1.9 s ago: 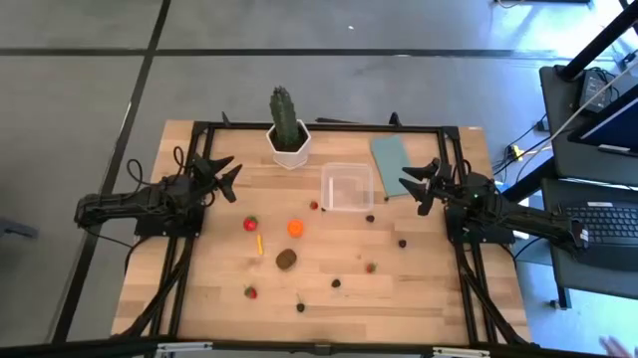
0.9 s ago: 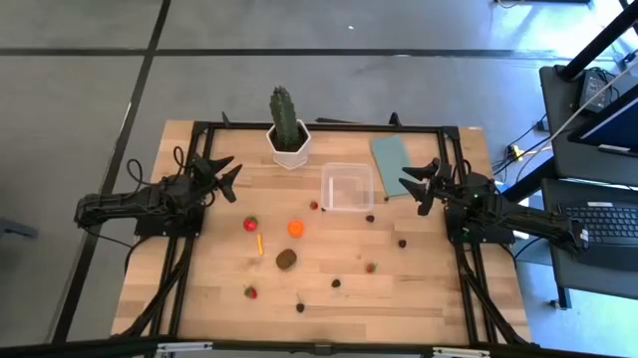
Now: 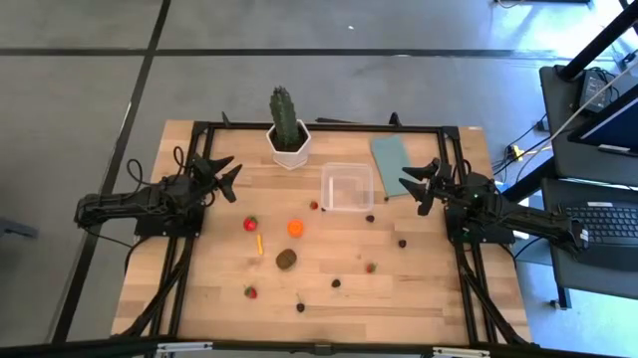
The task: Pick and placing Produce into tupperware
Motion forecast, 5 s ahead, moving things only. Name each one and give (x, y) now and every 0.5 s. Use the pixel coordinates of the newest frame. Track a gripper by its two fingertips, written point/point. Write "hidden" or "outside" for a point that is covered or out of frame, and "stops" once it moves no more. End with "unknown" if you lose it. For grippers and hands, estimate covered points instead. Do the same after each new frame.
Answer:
robot's right gripper: (399, 179)/(402, 169) (399, 179)/(402, 169) (401, 175)/(404, 167) (399, 180)/(402, 171) (391, 176)/(400, 172) (388, 191)/(399, 189) (386, 196)/(397, 193) (382, 205)/(393, 201) (379, 205)/(389, 201) stops

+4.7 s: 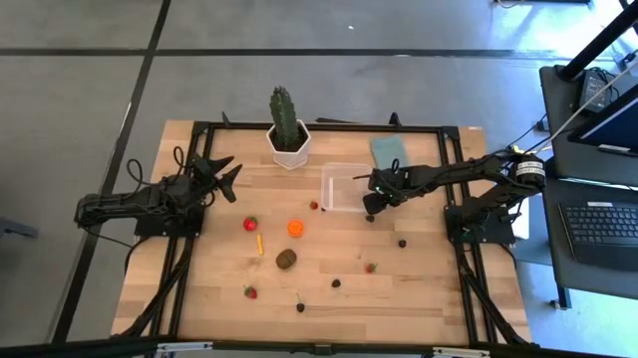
robot's right gripper: (377, 204)/(388, 200) (375, 202)/(386, 198) (374, 199)/(385, 195) (376, 199)/(384, 196) (377, 199)/(384, 196) (376, 199)/(384, 196) (378, 199)/(384, 197) (380, 199)/(383, 198) (378, 191)/(381, 190) (356, 173)/(358, 171) (349, 191)/(351, 189)

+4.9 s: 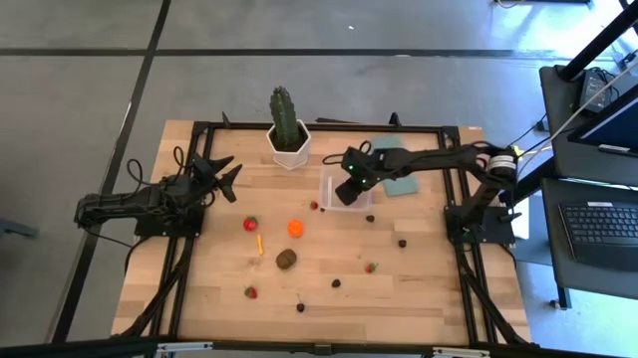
robot's right gripper: (348, 190)/(351, 188) (347, 190)/(350, 188) (346, 190)/(352, 185) (367, 179)/(373, 172) (384, 208)/(387, 198) (380, 223)/(382, 213) (378, 222)/(381, 214) (378, 224)/(381, 213) (377, 224)/(381, 212) (374, 226)/(377, 213) (369, 226)/(372, 213)

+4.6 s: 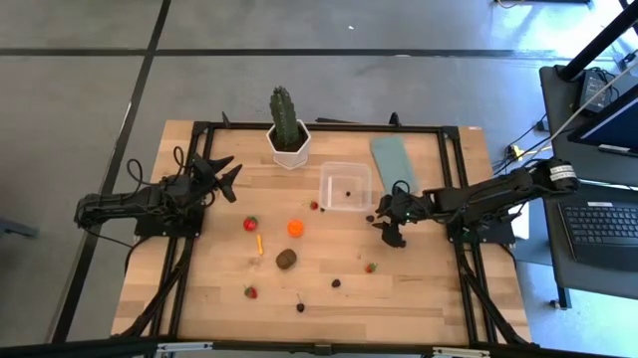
dark blackberry: (370, 218) (370, 218) (371, 219) (370, 216) (355, 191) (345, 189) (339, 190) (334, 192) (329, 194) stops
robot's right gripper: (373, 226)/(375, 213) (369, 226)/(373, 214) (370, 223)/(373, 216) (373, 230)/(374, 225) (352, 189)/(354, 183) (345, 194)/(347, 189) (344, 195)/(346, 190) (346, 198)/(350, 187) (370, 199)/(376, 187) (408, 242)/(407, 228) (406, 244)/(408, 232)

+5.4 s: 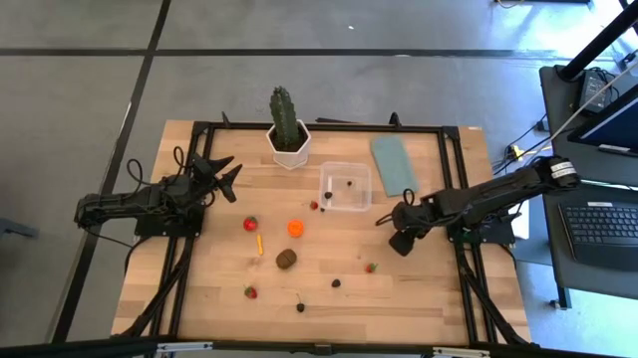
dark blackberry: hidden hidden hidden hidden hidden (352, 177) (347, 161) hidden hidden hidden (341, 194)
robot's right gripper: (398, 244)/(405, 237) (399, 250)/(406, 243) (399, 250)/(406, 242) (402, 247)/(406, 243) (389, 246)/(392, 241) (355, 195)/(358, 190) (340, 168)/(343, 162) (341, 188)/(344, 183) (342, 191)/(345, 185) (341, 194)/(347, 181) (348, 192)/(353, 175)

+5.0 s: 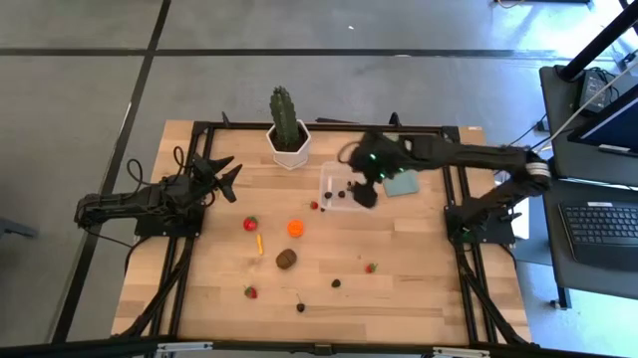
small red strawberry: (371, 267) (371, 267) (371, 267) (371, 267) (371, 267) (371, 267) (366, 243) (357, 203) (349, 163) hidden hidden
robot's right gripper: (348, 192)/(353, 175) (381, 256)/(377, 237) (373, 274)/(368, 260) (379, 271)/(375, 257) (376, 274)/(372, 261) (376, 270)/(374, 264) (376, 267)/(376, 266) (375, 248)/(375, 247) (353, 169)/(353, 169) (351, 168)/(351, 168) (349, 185)/(349, 185)

